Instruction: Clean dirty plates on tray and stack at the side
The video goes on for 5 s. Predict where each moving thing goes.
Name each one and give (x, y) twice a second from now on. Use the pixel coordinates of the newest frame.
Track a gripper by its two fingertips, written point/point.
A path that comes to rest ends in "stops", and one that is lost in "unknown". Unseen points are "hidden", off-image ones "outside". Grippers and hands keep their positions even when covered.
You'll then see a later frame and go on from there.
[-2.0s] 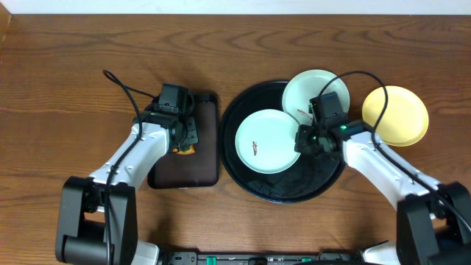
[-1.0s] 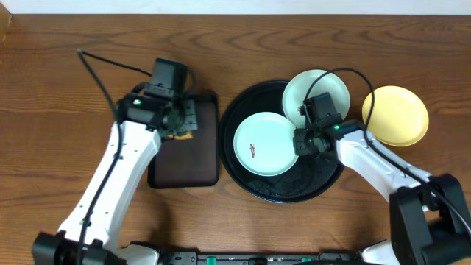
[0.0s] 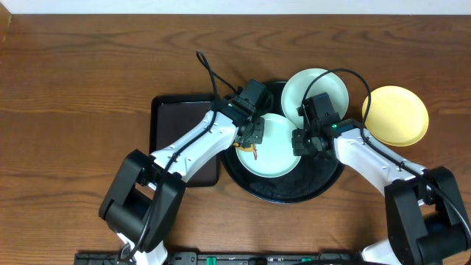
yellow and green sponge: (247, 135) (252, 145) (257, 148) (272, 146) (262, 121) (208, 133) (197, 137) (195, 135) stops
pale green plate: (269, 145) (269, 145) (270, 146) (271, 147) (270, 147) (270, 147) (272, 142) (284, 118) (288, 97) (281, 115) (295, 113)
robot's left gripper: (246, 133)/(247, 133) (248, 143)/(250, 144) (251, 148)/(252, 148) (278, 153)/(279, 153) (255, 106)/(256, 106) (198, 131)/(200, 131) (192, 135)/(193, 135) (190, 132)/(191, 132) stops
robot's right gripper: (300, 144)/(300, 144) (300, 144)/(300, 144) (301, 143)/(301, 143) (302, 143)/(302, 143) (302, 144)/(302, 144) (300, 145)/(304, 145) (301, 140)/(301, 140) (319, 107)/(319, 107) (309, 88)/(309, 88) (286, 102)/(286, 102) (298, 97)/(298, 97)

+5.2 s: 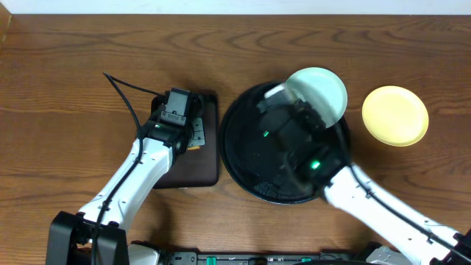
pale green plate: (303, 112) (311, 130) (312, 134) (311, 134) (311, 132) (312, 130) (312, 130) (312, 130) (313, 125) (324, 105) (387, 100)
robot's right gripper: (300, 102)/(300, 102) (348, 100)/(353, 101) (347, 129)/(358, 130) (340, 128)/(345, 128) (345, 123)/(349, 123) (344, 124)/(353, 123) (342, 127)/(351, 127) (342, 127)/(348, 126) (344, 128)/(344, 128) (358, 97)/(358, 97) (436, 108)/(436, 108)

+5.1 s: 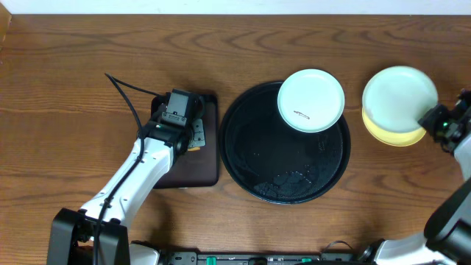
pale green plate: (400, 99) (393, 114) (395, 115) stops
pale green plate: (311, 100) (311, 100) (311, 100) (311, 100) (311, 101) (307, 105) (295, 116) (283, 122) stops
robot's left gripper: (186, 133)/(188, 133) (186, 133)/(188, 133) (186, 133)/(188, 132) (186, 133)/(188, 132) (186, 133)/(188, 133) (186, 133)/(188, 133) (186, 133)/(188, 133) (186, 133)/(188, 133) (186, 133)/(188, 133) (186, 133)/(188, 133) (182, 141)/(183, 141)
robot's right gripper: (431, 116)/(431, 116) (414, 104)/(426, 113) (351, 62)/(368, 58) (338, 79)/(347, 76) (335, 88)/(343, 86) (337, 96)/(337, 96) (328, 127)/(328, 127) (306, 139)/(309, 141) (314, 115)/(321, 116) (311, 117)/(317, 117) (310, 120)/(310, 120)

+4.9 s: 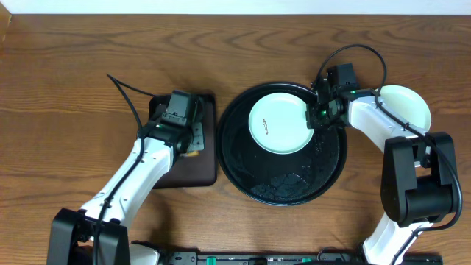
yellow and green sponge: (191, 139) (191, 113) (249, 110) (256, 115) (262, 120) (263, 123) (276, 134) (256, 83) (208, 107) (193, 126) (191, 128)
pale green plate: (281, 123) (280, 124) (280, 124) (280, 124) (280, 124) (280, 124) (280, 124) (279, 124) (279, 124) (278, 125) (286, 104)
robot's left gripper: (185, 138)/(186, 138) (187, 109)/(188, 109) (247, 108)/(249, 108) (259, 107)/(261, 107) (262, 118)/(263, 118) (262, 123)/(263, 123) (280, 139)/(281, 139) (256, 72)/(257, 72) (199, 111)/(201, 110) (191, 128)/(192, 127) (189, 127)/(190, 127)
robot's right gripper: (311, 120)/(311, 120) (309, 120)/(309, 120) (309, 120)/(309, 120) (308, 120)/(308, 120) (308, 120)/(308, 120) (308, 120)/(308, 120) (308, 120)/(308, 120) (308, 120)/(308, 120) (308, 120)/(308, 120) (306, 119)/(308, 119) (314, 97)/(314, 97)

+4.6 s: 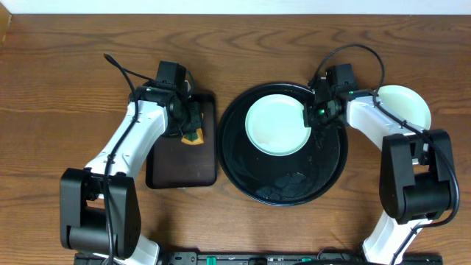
pale green plate: (278, 125) (288, 99) (298, 91) (294, 88) (295, 86) (297, 86) (297, 89) (297, 93) (305, 84) (331, 72) (367, 72)
robot's left gripper: (190, 127)/(192, 127) (189, 127)/(190, 127) (186, 126)/(188, 125) (185, 122)/(187, 122) (183, 128)/(184, 128) (169, 130)/(194, 126) (169, 130)/(194, 125) (177, 131)/(189, 129) (173, 133)/(196, 128) (181, 128)/(188, 127) (176, 128)/(194, 125)
robot's right gripper: (306, 117)/(306, 117) (318, 86)/(318, 86) (331, 69)/(331, 69) (318, 68)/(318, 68) (321, 69)/(321, 69) (321, 69)/(322, 69) (320, 70)/(320, 70) (322, 69)/(322, 69) (330, 54)/(330, 54) (356, 52)/(356, 52) (432, 66)/(432, 66)

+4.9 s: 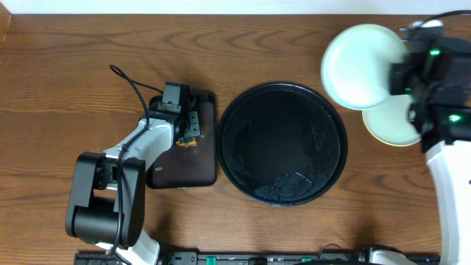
yellow and green sponge: (187, 132) (187, 132) (186, 133) (182, 140) stops
pale green plate: (397, 115) (392, 114) (388, 113) stops
pale green plate: (365, 67) (377, 91) (388, 112) stops
yellow plate: (397, 116) (392, 115) (387, 114) stops
robot's left gripper: (177, 128)/(192, 125) (174, 129)/(197, 124) (178, 133)/(191, 130) (178, 147)/(182, 147) (174, 136)/(188, 134) (169, 132)/(196, 127) (157, 107)/(188, 100) stops
robot's right gripper: (414, 59)/(414, 59) (438, 105)/(439, 105) (420, 92)/(442, 99) (402, 103)/(423, 110) (398, 108)/(419, 115) (394, 112)/(416, 120) (387, 110)/(422, 122) (387, 111)/(423, 123) (379, 106)/(422, 109) (349, 133)/(400, 120) (336, 152)/(379, 142)

